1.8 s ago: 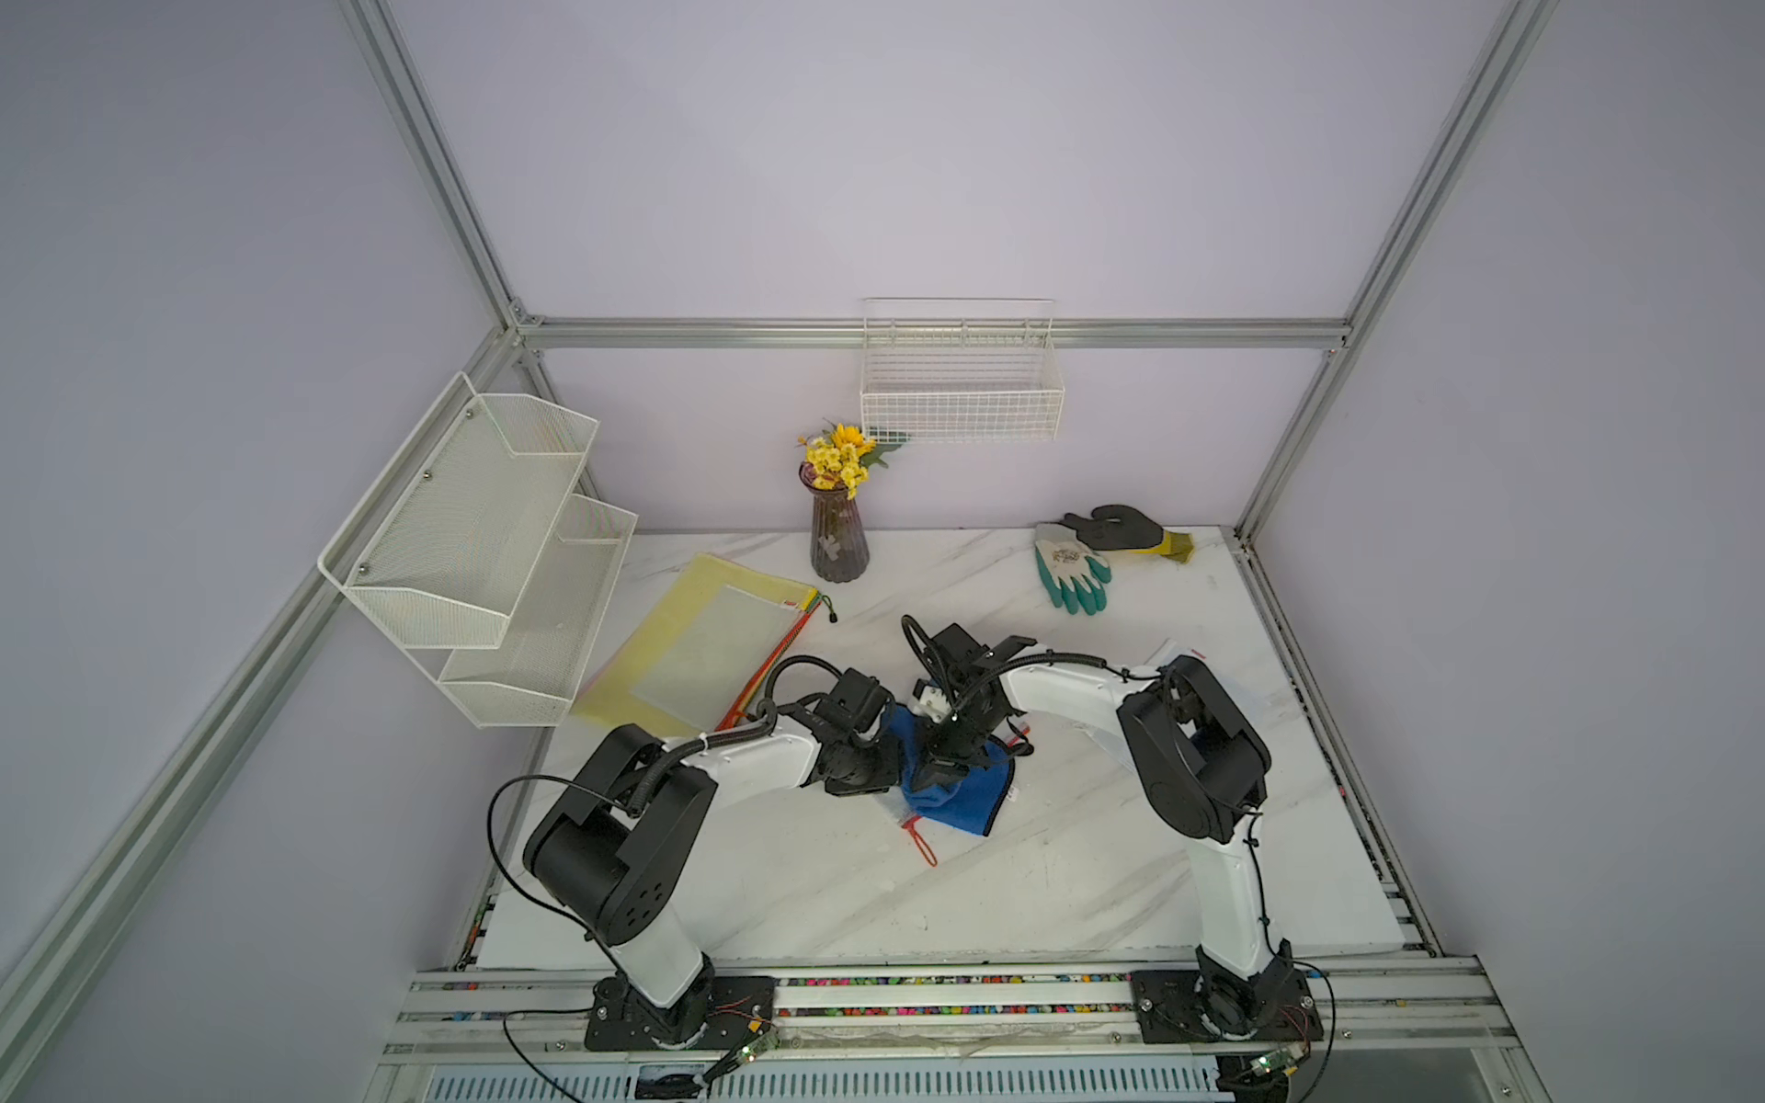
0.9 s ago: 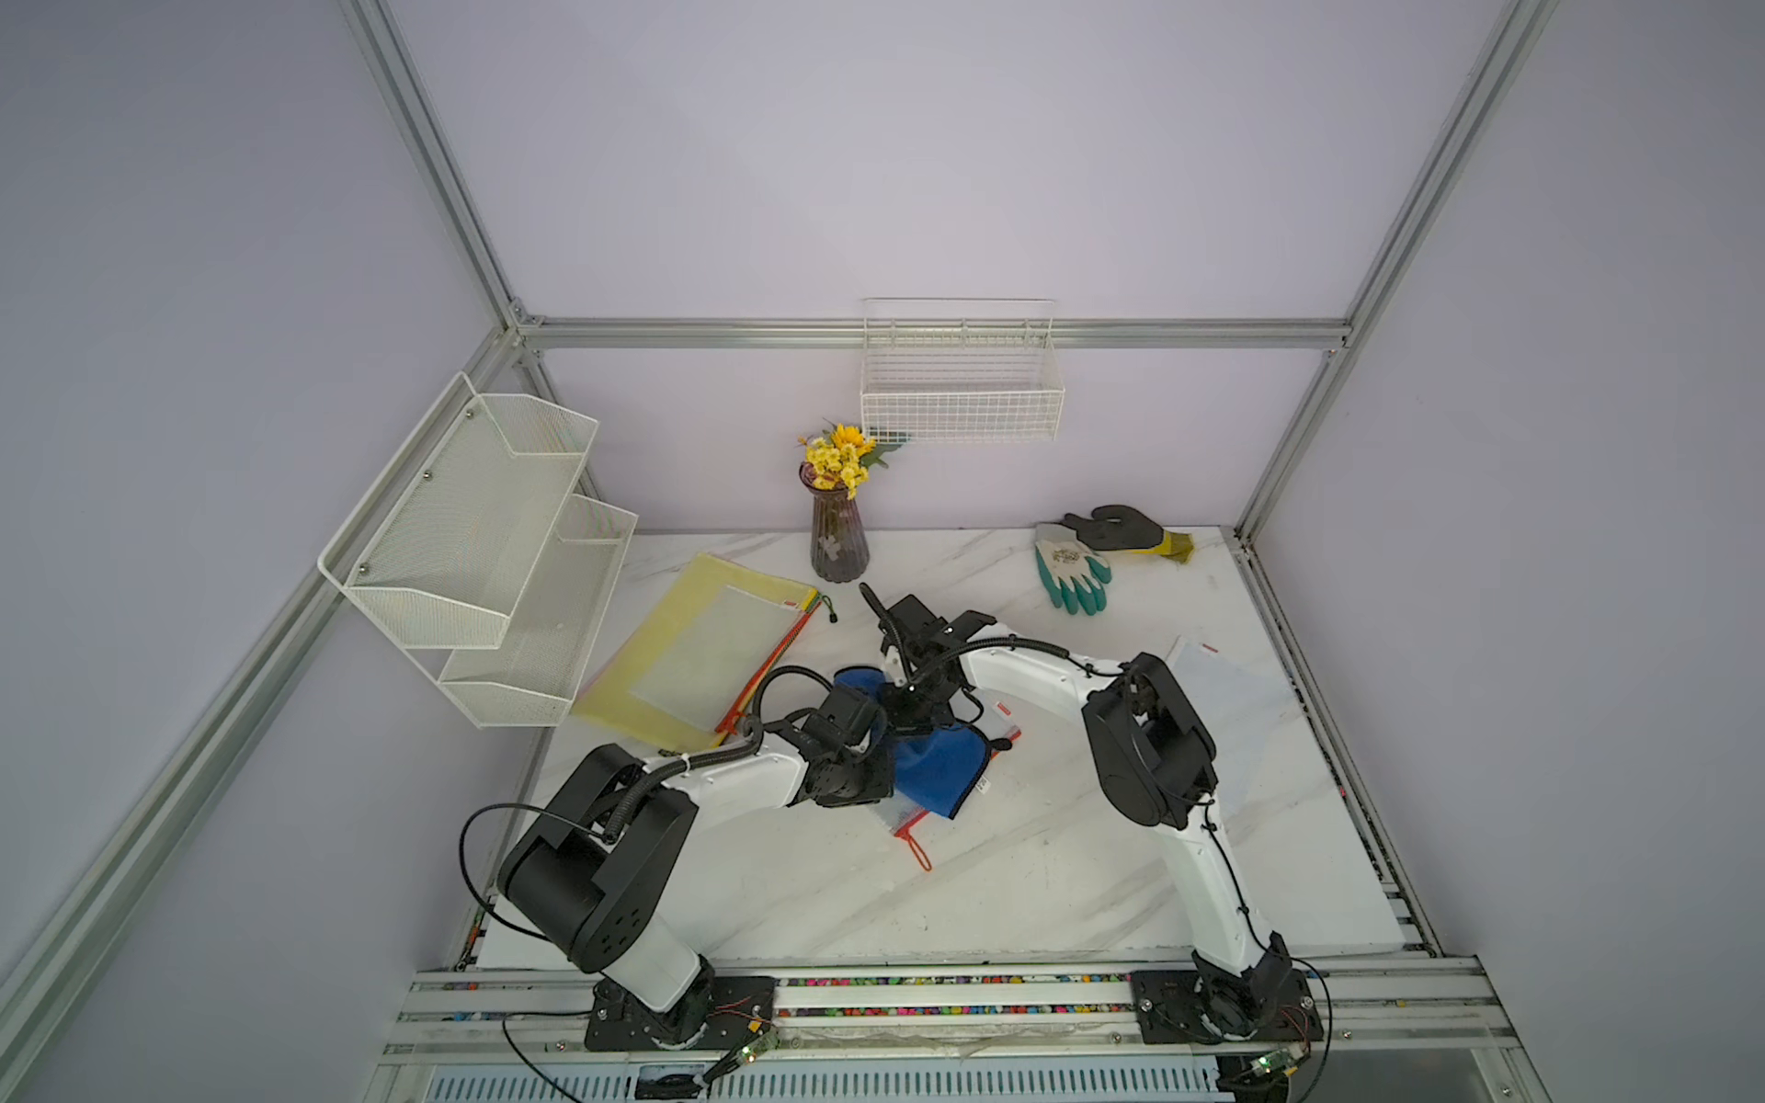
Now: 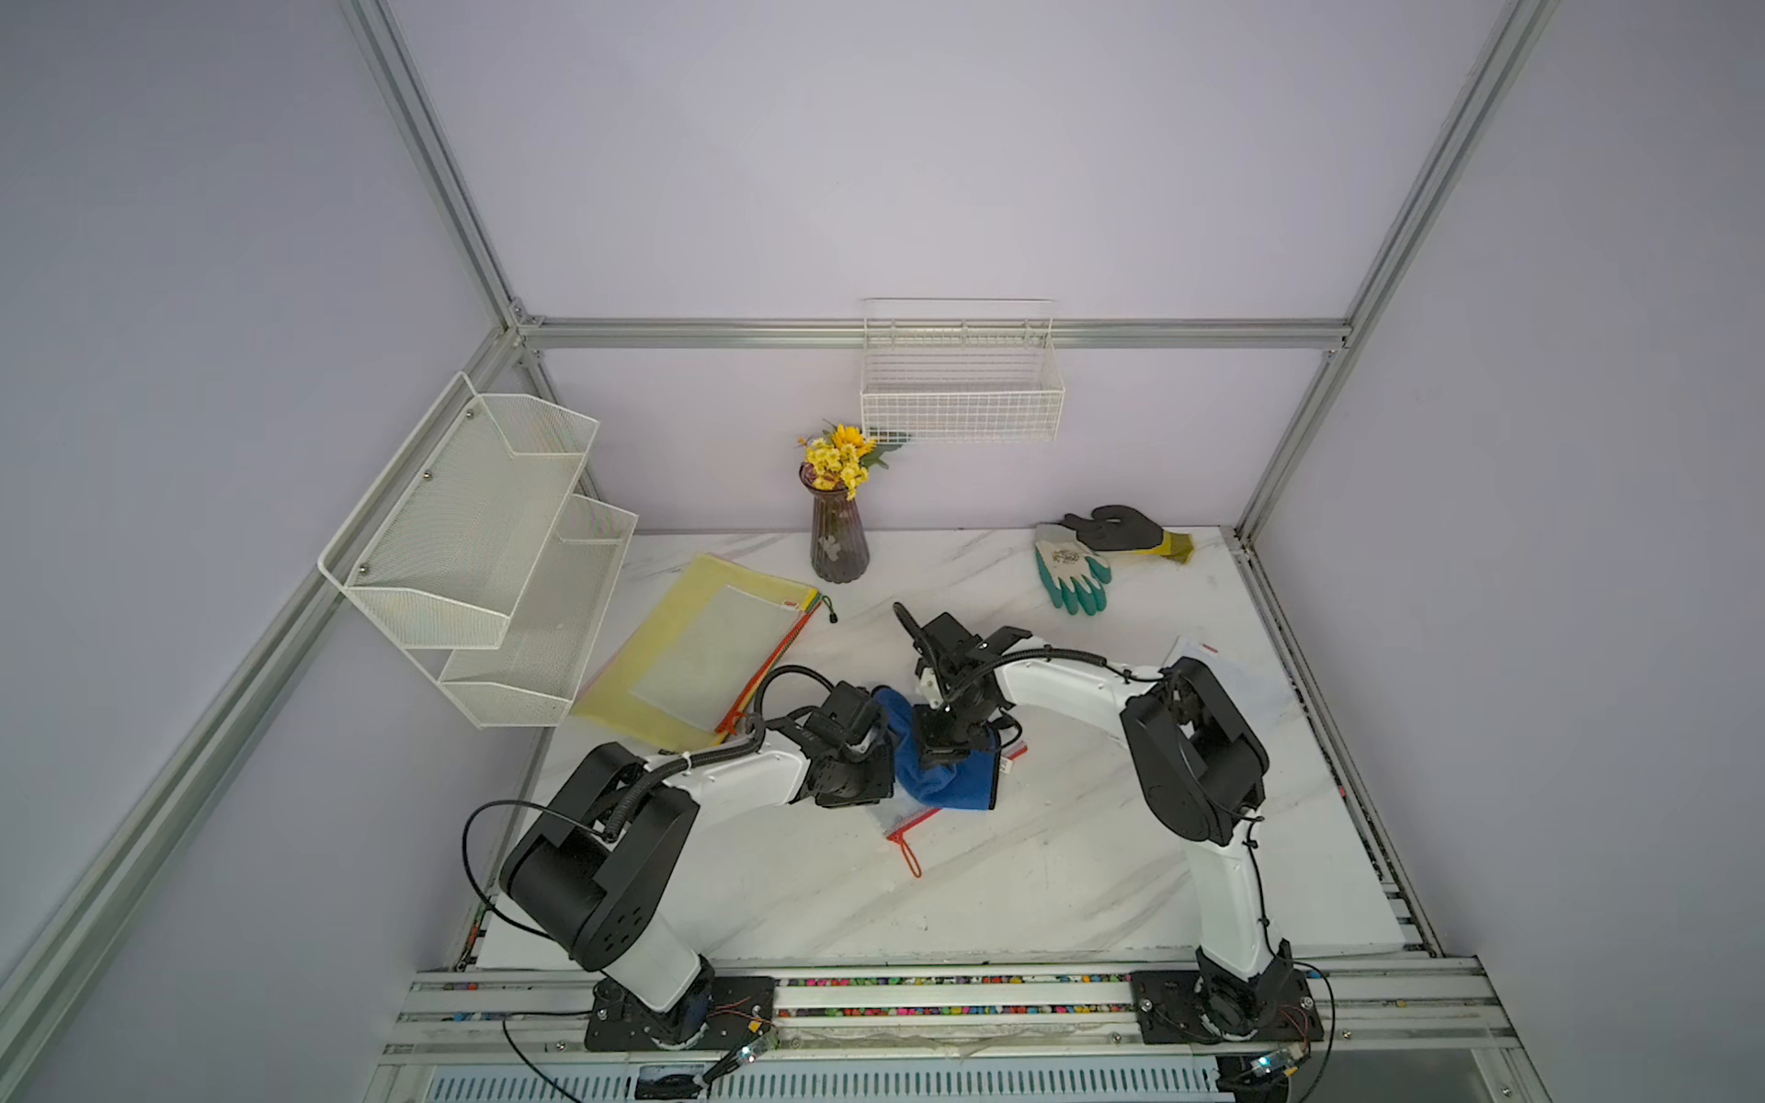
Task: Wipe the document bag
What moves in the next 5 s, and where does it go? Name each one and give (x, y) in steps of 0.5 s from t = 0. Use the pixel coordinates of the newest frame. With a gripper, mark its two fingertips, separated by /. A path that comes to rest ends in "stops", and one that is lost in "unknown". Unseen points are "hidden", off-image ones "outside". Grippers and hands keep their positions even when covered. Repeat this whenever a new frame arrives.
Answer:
blue cloth: (938, 756) (987, 725) (936, 740) (967, 749) (977, 751) (974, 749) (971, 747) (971, 747) (989, 729) (1026, 705) (1067, 684)
clear document bag with red zipper: (924, 756) (924, 756) (924, 756) (924, 756) (924, 756) (924, 756) (924, 756) (924, 756) (912, 722) (924, 700) (955, 700)
robot's left gripper: (879, 796)/(880, 796) (879, 796)/(880, 796) (879, 796)/(880, 796) (880, 795)/(881, 795) (857, 804)/(888, 801) (834, 851)/(875, 842) (854, 830)/(893, 818) (877, 820)/(883, 817) (874, 797)/(875, 797) (883, 656)/(884, 656) (875, 714)/(875, 715)
robot's right gripper: (922, 763)/(924, 763) (953, 716)/(954, 716) (924, 716)/(925, 716) (955, 727)/(956, 727) (959, 759)/(960, 759) (957, 763)/(958, 763) (957, 763)/(958, 763) (956, 763)/(958, 763) (961, 755)/(962, 755) (1027, 666)/(1028, 666) (1093, 625)/(1094, 625)

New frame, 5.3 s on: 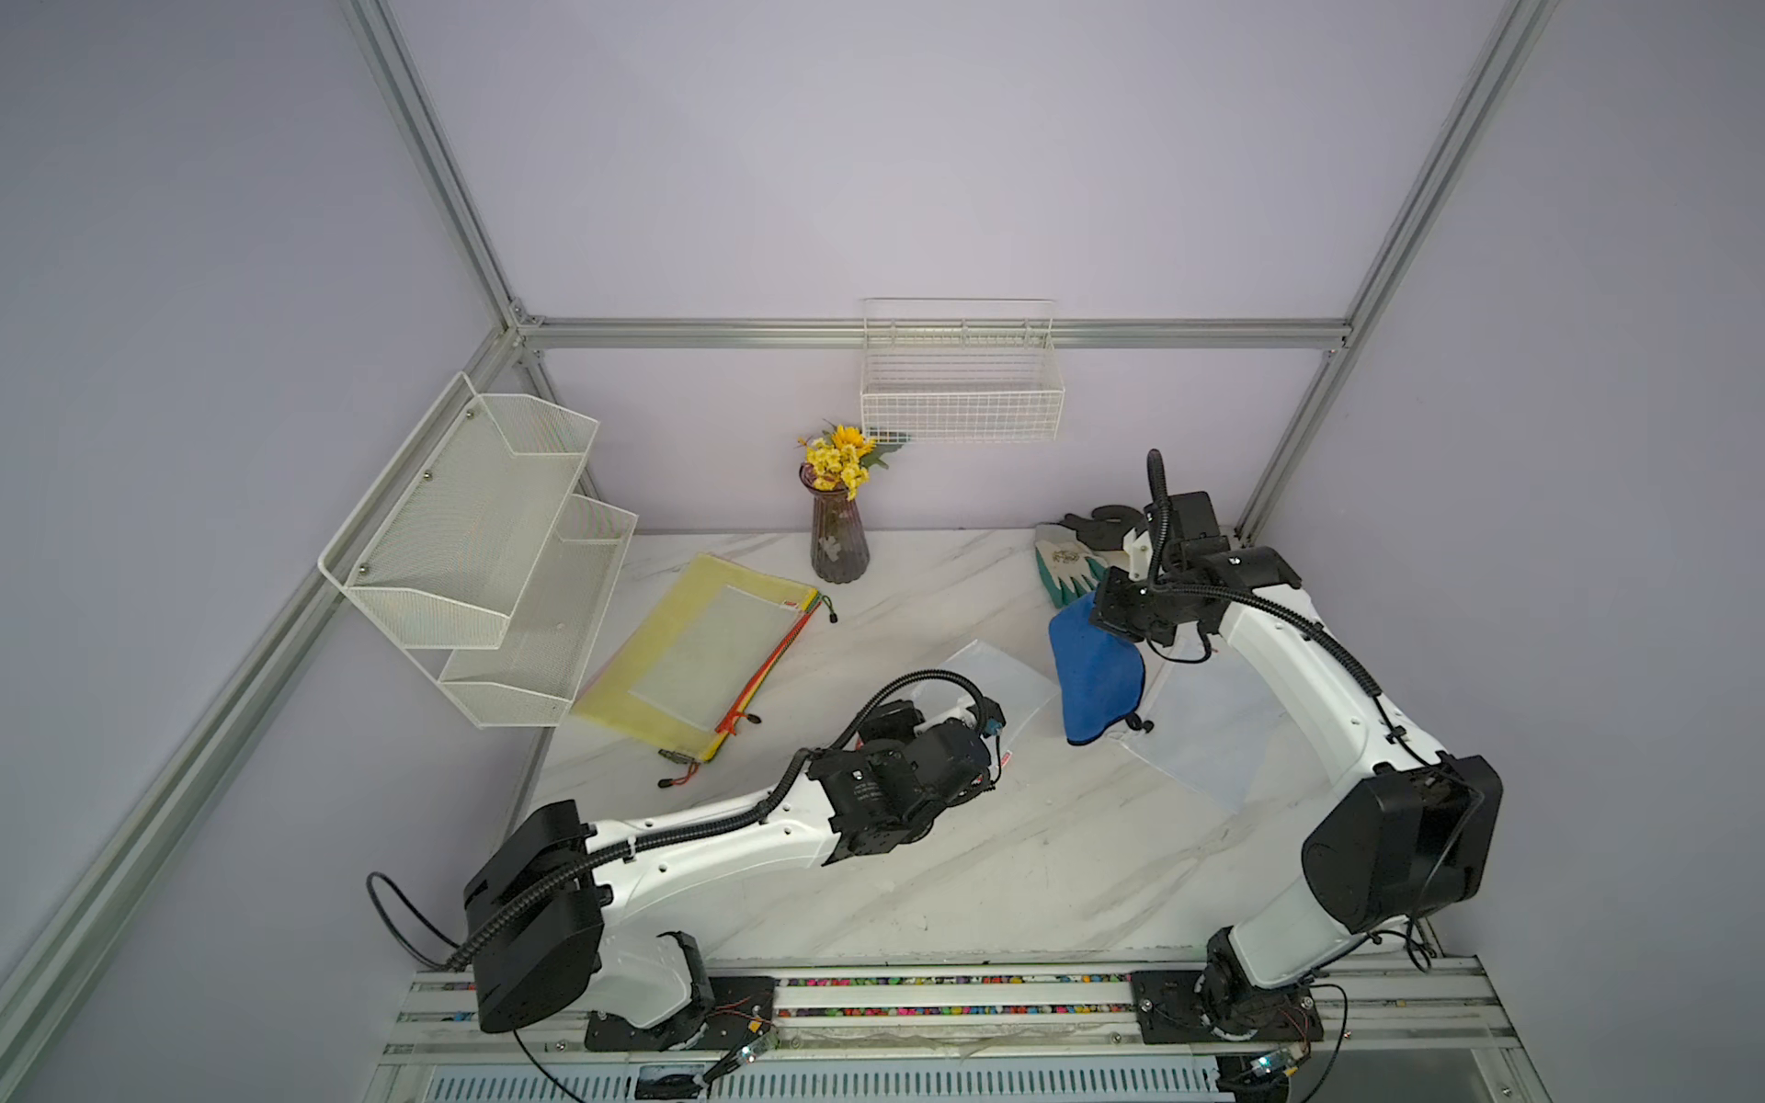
blue cloth: (1095, 670) (1087, 679) (1084, 679) (1058, 640) (1022, 706) (1011, 742) (996, 751) (986, 750) (979, 763) (972, 778) (947, 819)
clear document bag with red zipper: (976, 700) (953, 658) (1002, 715) (1000, 746) (994, 752) (986, 761) (969, 764) (958, 764) stops
robot's left gripper: (899, 703)/(899, 704) (902, 635)/(902, 636) (946, 793)/(946, 794) (940, 826)/(940, 829) (951, 809)/(956, 848) (909, 782)/(934, 814) (913, 796)/(942, 807) (886, 794)/(897, 794) (876, 795)/(877, 795) stops
robot's right gripper: (1092, 618)/(1093, 618) (1082, 625)/(1083, 626) (1081, 627)/(1083, 627) (1065, 587)/(1066, 587) (1009, 668)/(1010, 668) (988, 755)/(988, 755) (961, 749)/(963, 749) (960, 747)/(961, 748) (937, 773)/(938, 773) (964, 752)/(965, 752) (897, 816)/(898, 816)

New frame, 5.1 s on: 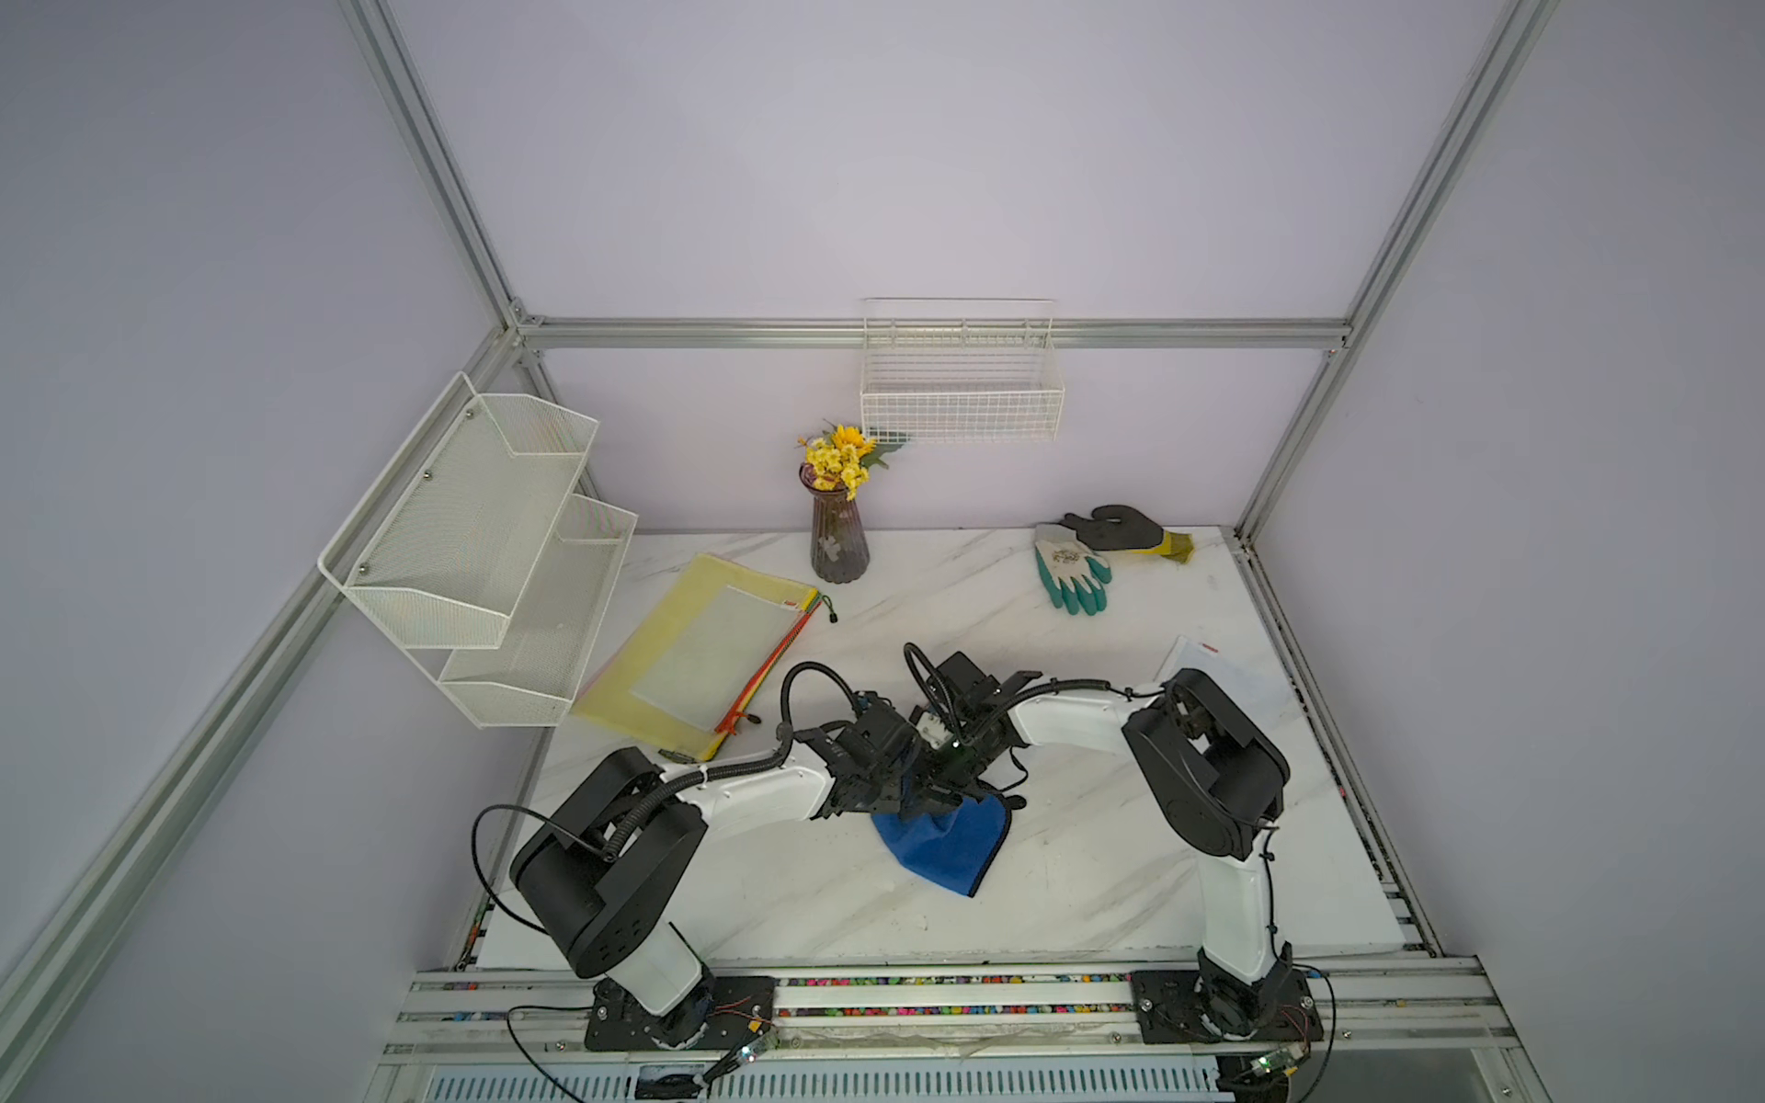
blue cloth: (943, 824) (969, 777) (976, 737) (955, 726) (967, 730) (957, 729) (962, 735) (976, 748) (996, 788) (1019, 845) (1009, 877)
clear document bag with red zipper: (949, 764) (949, 764) (949, 764) (941, 767) (923, 775) (912, 779) (903, 782) (896, 785) (927, 716) (984, 601) (1078, 569)
robot's left gripper: (873, 791)/(874, 791) (879, 788)/(880, 788) (878, 789)/(879, 789) (870, 790)/(871, 790) (834, 790)/(869, 791) (815, 824)/(854, 811) (842, 804)/(864, 782) (861, 806)/(862, 805) (829, 715)/(830, 714) (924, 535)/(925, 534) (1091, 568)/(1092, 568)
robot's right gripper: (905, 815)/(907, 815) (957, 758)/(958, 758) (1009, 707)/(1009, 707) (924, 703)/(925, 703) (954, 721)/(955, 721) (953, 723)/(954, 724) (947, 724)/(948, 724) (945, 725)/(946, 725) (1005, 775)/(1006, 775) (1025, 875)/(1027, 875) (1001, 891)/(1003, 890)

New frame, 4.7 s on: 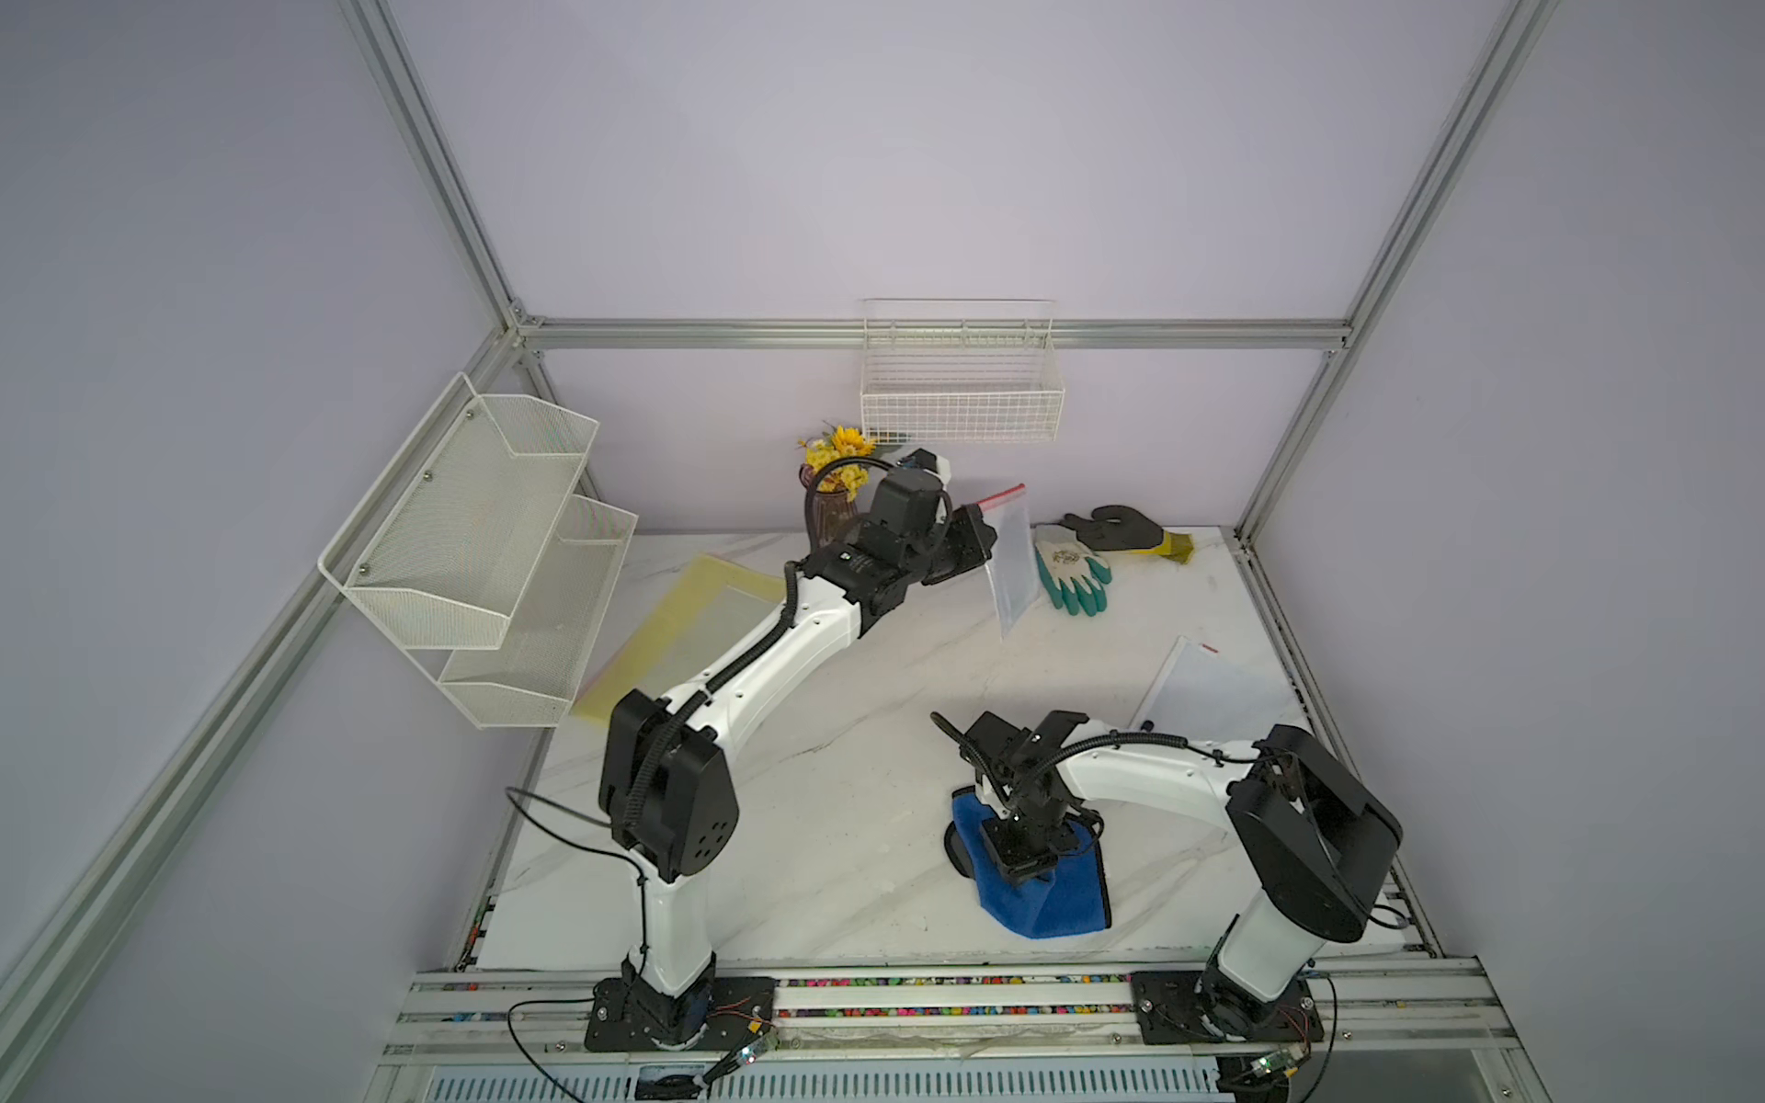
blue cloth: (1029, 869) (996, 882) (979, 891) (979, 891) (979, 891) (972, 833) (968, 815) (965, 808) (962, 791) stops
clear document bag with red zipper: (1007, 554) (1125, 579) (1156, 692) (1150, 707) stops
robot's left gripper: (994, 532)/(995, 532) (1109, 557)/(1110, 557) (1108, 662)/(1109, 662) (1096, 688)/(1127, 672) (986, 617)/(1041, 602) (816, 682)/(863, 661) (726, 740)/(765, 702) (717, 739)/(749, 695) (718, 751)/(749, 701) (729, 723)/(740, 698) (732, 717)/(750, 672)
robot's right gripper: (1015, 884)/(1016, 884) (986, 899)/(987, 898) (965, 908)/(966, 907) (965, 908)/(966, 908) (962, 900)/(964, 900) (957, 832)/(959, 832) (952, 819)/(953, 819) (949, 813)/(950, 813) (946, 796)/(947, 796) stops

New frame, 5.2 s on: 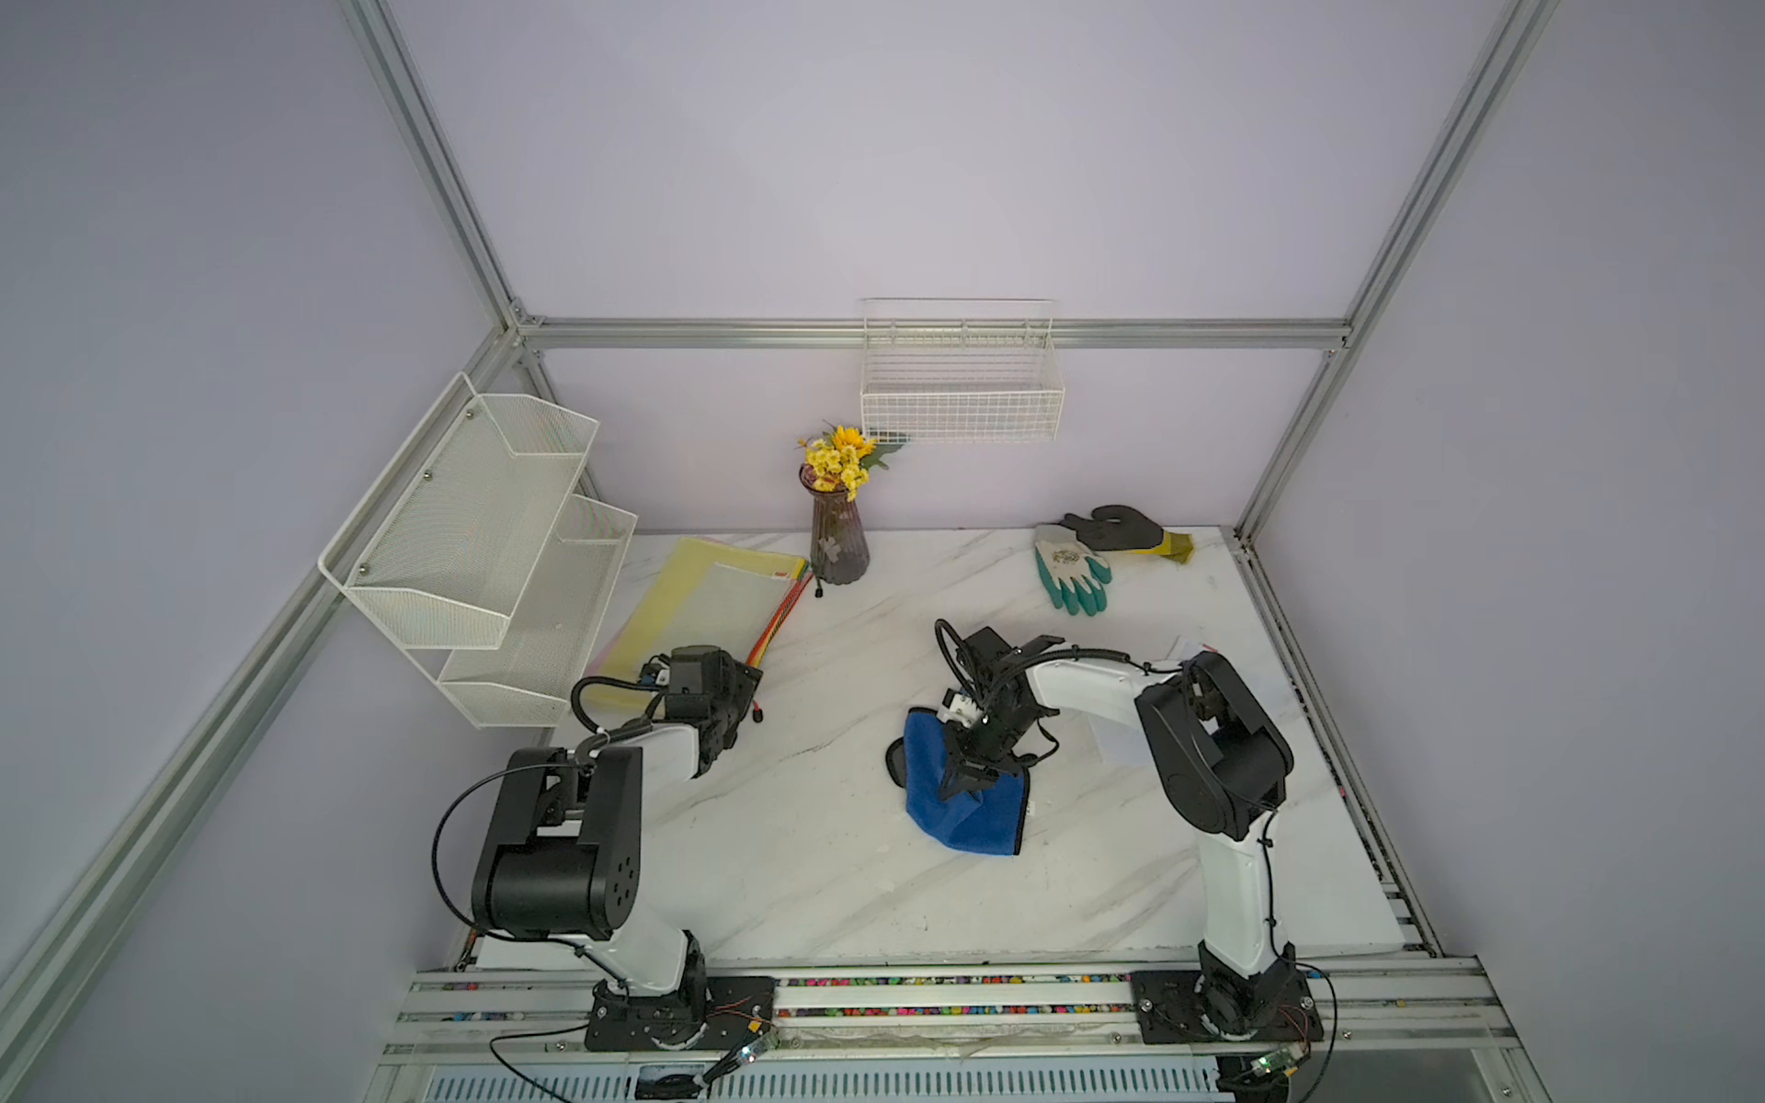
blue cloth: (962, 786) (962, 786) (962, 786) (962, 784) (962, 783) (966, 770) (970, 755) stops
clear document bag with red zipper: (717, 629) (714, 623) (711, 623) (714, 618) (717, 606) (717, 601) (717, 598) (717, 594) (715, 589) stops
yellow document bag: (692, 631) (692, 626) (692, 626) (692, 624) (695, 616) (695, 615) (695, 615) (695, 613) (697, 607) stops
robot's left gripper: (731, 713)/(748, 670) (730, 699)/(746, 659) (715, 685)/(731, 642) (721, 689)/(738, 649) (726, 673)/(736, 648) (736, 655)/(737, 654) (746, 624)/(747, 624) (744, 677)/(761, 646) (732, 660)/(752, 625) (735, 645)/(743, 610) (738, 627)/(742, 595)
robot's right gripper: (945, 793)/(946, 793) (945, 793)/(946, 793) (945, 793)/(946, 793) (944, 789)/(945, 789) (944, 788)/(945, 789) (943, 786)/(943, 786) (945, 776)/(946, 776) (956, 747)/(957, 748) stops

